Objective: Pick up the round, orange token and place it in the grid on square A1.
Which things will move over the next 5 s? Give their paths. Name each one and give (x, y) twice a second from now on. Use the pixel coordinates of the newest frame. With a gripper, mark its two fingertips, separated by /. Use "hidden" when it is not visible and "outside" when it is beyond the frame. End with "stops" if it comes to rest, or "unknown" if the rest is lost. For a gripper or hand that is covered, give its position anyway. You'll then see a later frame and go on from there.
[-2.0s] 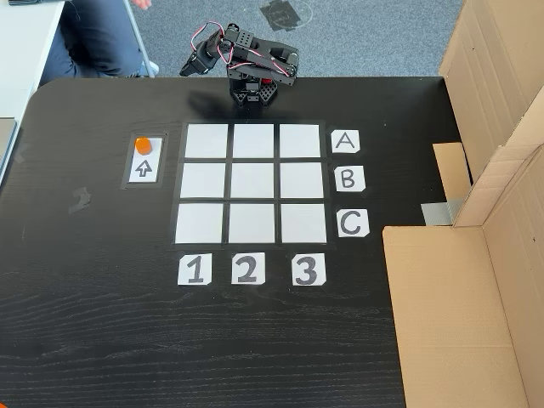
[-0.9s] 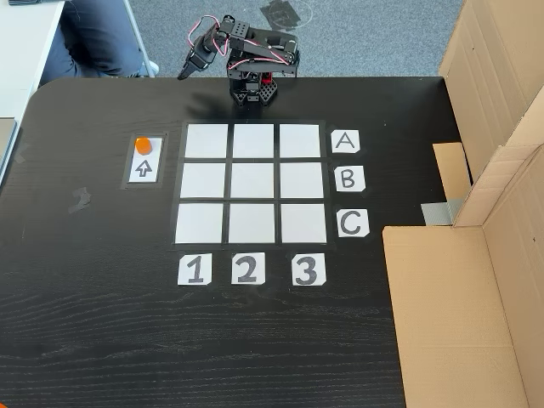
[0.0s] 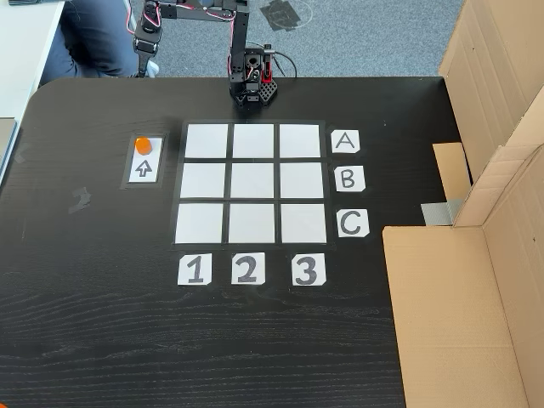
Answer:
round orange token: (144, 146) (144, 146) (144, 146) (144, 146) (144, 146) (142, 146) (132, 135) (122, 125) (130, 91) (169, 94) (197, 110)
gripper: (145, 65)/(142, 76) (131, 101)/(131, 115) (138, 126)/(139, 144) (140, 137)/(143, 156) (145, 142)/(148, 161) (146, 144)/(148, 153) (146, 144)/(148, 152) (130, 131)/(132, 140) (128, 91)/(128, 98) (172, 93)/(174, 100) (201, 109)/(205, 116)

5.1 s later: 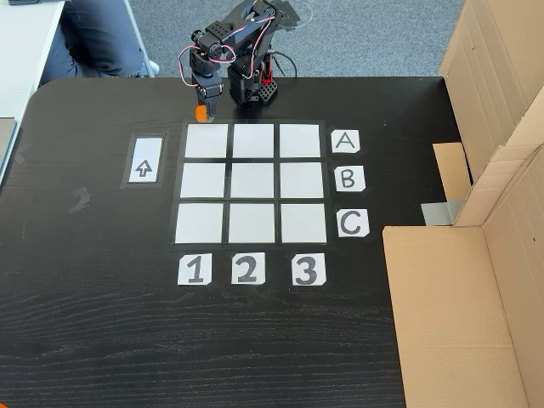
round orange token: (202, 113) (204, 125) (206, 132) stops
gripper: (204, 112)/(208, 119) (205, 124)/(210, 131) (207, 130)/(212, 137) (206, 132)/(211, 140) (203, 132)/(211, 144) (177, 118)/(183, 130) (147, 66)/(146, 77) (171, 59)/(165, 69) (183, 70)/(179, 75) (184, 71)/(184, 71) (184, 71)/(184, 71)

